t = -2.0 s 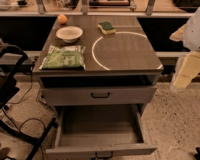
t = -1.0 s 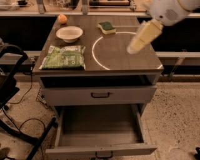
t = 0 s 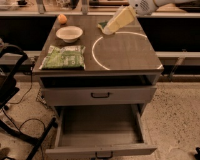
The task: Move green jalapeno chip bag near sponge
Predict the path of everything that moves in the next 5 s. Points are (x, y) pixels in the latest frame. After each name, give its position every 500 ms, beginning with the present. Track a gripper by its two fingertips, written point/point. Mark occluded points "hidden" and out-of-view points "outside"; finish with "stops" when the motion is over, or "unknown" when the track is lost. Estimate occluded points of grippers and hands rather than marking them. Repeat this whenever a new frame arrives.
green jalapeno chip bag: (63, 58) (63, 58) (63, 58) (63, 58) (60, 59) (58, 58) stops
robot gripper: (106, 32)/(121, 0) (94, 40)/(105, 5) (75, 54)/(82, 21) (67, 64)/(74, 34) (62, 70)/(65, 50) (61, 66)/(63, 57) (61, 64)/(62, 58) stops

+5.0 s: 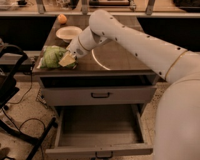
green jalapeno chip bag: (58, 58) (58, 58) (58, 58) (59, 50) (60, 42) (61, 37) (62, 39) (65, 34) (75, 20) (84, 6) (100, 0)
robot gripper: (60, 64)/(62, 58) (60, 64)/(62, 58) (60, 64)/(62, 58) (61, 56)/(63, 50) (62, 48)/(64, 42) (62, 42)/(64, 37) (62, 43)/(64, 37) (65, 38)/(67, 32) (75, 23)/(77, 18) (85, 8)/(86, 5) (99, 0)/(100, 0)

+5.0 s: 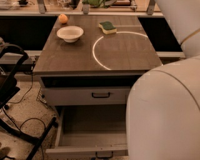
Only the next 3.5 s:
green jalapeno chip bag: (100, 0) (104, 0) (116, 0) (133, 1) (141, 4) (139, 11) (132, 17) (132, 18)
robot gripper: (99, 0)/(100, 0) (103, 0)/(104, 0) (114, 0)/(115, 0) (130, 2)/(132, 1) (138, 8)/(139, 3) (135, 15)/(137, 10) (130, 21)/(131, 16) (129, 22)/(131, 17)

